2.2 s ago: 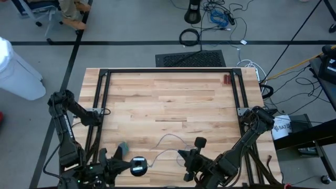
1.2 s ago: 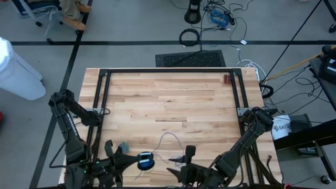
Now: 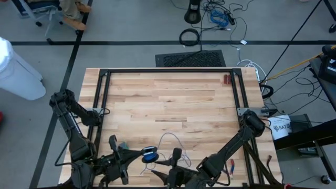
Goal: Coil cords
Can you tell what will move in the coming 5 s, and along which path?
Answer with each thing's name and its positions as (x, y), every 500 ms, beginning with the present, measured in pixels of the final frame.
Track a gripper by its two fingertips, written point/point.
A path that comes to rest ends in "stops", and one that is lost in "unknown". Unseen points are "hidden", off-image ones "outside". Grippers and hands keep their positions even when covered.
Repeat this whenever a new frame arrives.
robot's right gripper: (152, 170)/(154, 162) (151, 172)/(153, 164) (156, 163)/(159, 156) (153, 162)/(155, 156) (154, 159)/(155, 158) (154, 161)/(156, 156) (153, 160)/(155, 155) (155, 158)/(155, 157) (153, 160)/(155, 154) (152, 158)/(152, 157) (152, 160)/(152, 160)

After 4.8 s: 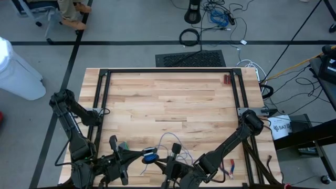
black spool of blue wire: (150, 155) (155, 151) (151, 156) (145, 165) (140, 170) (140, 170) (141, 169) stops
robot's left gripper: (143, 153)/(143, 153) (149, 148)/(149, 148) (144, 155)/(144, 155) (137, 163)/(137, 163) (132, 168)/(132, 168) (132, 168)/(132, 168) (132, 166)/(132, 166) (133, 166)/(133, 166) stops
robot's right gripper: (152, 159)/(152, 159) (153, 168)/(153, 168) (168, 171)/(168, 171) (178, 166)/(178, 166) (170, 172)/(171, 172) (163, 171)/(163, 168) (153, 170)/(154, 163) (150, 168)/(151, 161) (150, 166)/(151, 161) (149, 165)/(151, 160) (149, 165)/(149, 164)

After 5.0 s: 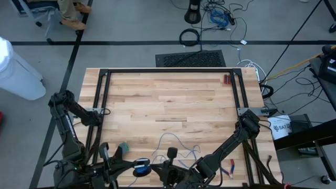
black spool of blue wire: (142, 167) (150, 154) (148, 151) (144, 167) (138, 183) (139, 180) (139, 177) (143, 173) (146, 164) (148, 152) (151, 138)
robot's left gripper: (134, 164)/(134, 164) (141, 154)/(141, 154) (140, 151)/(140, 151) (136, 167)/(136, 167) (131, 181)/(131, 181) (130, 184)/(130, 184) (131, 176)/(131, 176) (136, 170)/(136, 170) (139, 160)/(139, 161) (140, 151)/(140, 151) (144, 134)/(144, 134)
robot's right gripper: (149, 165)/(149, 164) (148, 177)/(148, 177) (157, 188)/(157, 188) (170, 174)/(170, 174) (168, 166)/(168, 166) (162, 159)/(162, 159) (163, 162)/(164, 159) (156, 171)/(158, 165) (150, 169)/(151, 163) (150, 159)/(151, 157) (149, 161)/(149, 161)

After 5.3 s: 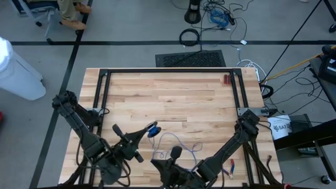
black spool of blue wire: (153, 130) (151, 138) (149, 146) (145, 156) (144, 161) (145, 153) (143, 147) stops
robot's left gripper: (146, 130)/(146, 130) (149, 136)/(149, 136) (144, 145)/(144, 145) (137, 157)/(137, 157) (137, 160)/(137, 160) (138, 156)/(138, 156) (134, 146)/(134, 146) (135, 147)/(135, 147) stops
robot's right gripper: (152, 160)/(152, 160) (166, 154)/(166, 154) (172, 141)/(172, 141) (170, 140)/(170, 140) (169, 148)/(169, 147) (160, 159)/(161, 154) (158, 154)/(161, 150) (155, 155)/(158, 151) (153, 160)/(156, 156) (147, 156)/(150, 152) (146, 153)/(149, 149)

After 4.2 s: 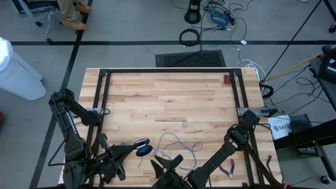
black spool of blue wire: (143, 148) (143, 148) (144, 149) (144, 150) (144, 150) (144, 149) (147, 142) (143, 148) (132, 157) (126, 168) (127, 169)
robot's left gripper: (135, 147)/(135, 147) (136, 149)/(136, 149) (136, 149)/(136, 149) (136, 149)/(136, 149) (136, 149)/(136, 149) (136, 148)/(136, 148) (140, 142)/(140, 142) (137, 146)/(137, 146) (122, 155)/(122, 155) (115, 161)/(115, 161) (117, 171)/(117, 171)
robot's right gripper: (151, 159)/(154, 155) (146, 153)/(149, 149) (148, 154)/(151, 150) (145, 146)/(151, 139) (148, 144)/(149, 143) (146, 151)/(146, 150) (148, 169)/(148, 169) (153, 166)/(153, 166) (155, 161)/(155, 161) (164, 167)/(164, 167) (163, 147)/(163, 147)

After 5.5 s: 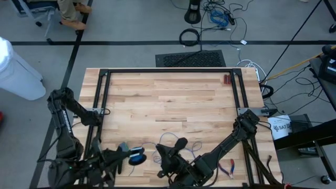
black spool of blue wire: (136, 156) (142, 145) (145, 146) (146, 146) (146, 147) (149, 144) (151, 142) stops
robot's left gripper: (129, 154)/(129, 154) (134, 144)/(134, 144) (138, 143)/(138, 143) (138, 145)/(138, 145) (139, 146)/(139, 146) (141, 143)/(141, 143) (144, 140)/(144, 140) stops
robot's right gripper: (157, 146)/(158, 144) (156, 158)/(160, 152) (153, 154)/(156, 148) (161, 176)/(163, 169) (193, 174)/(194, 166) (192, 156)/(194, 150) (184, 147)/(185, 142) (198, 154)/(197, 147) (231, 168)/(229, 160) (227, 168)/(227, 161) (209, 166)/(208, 160)

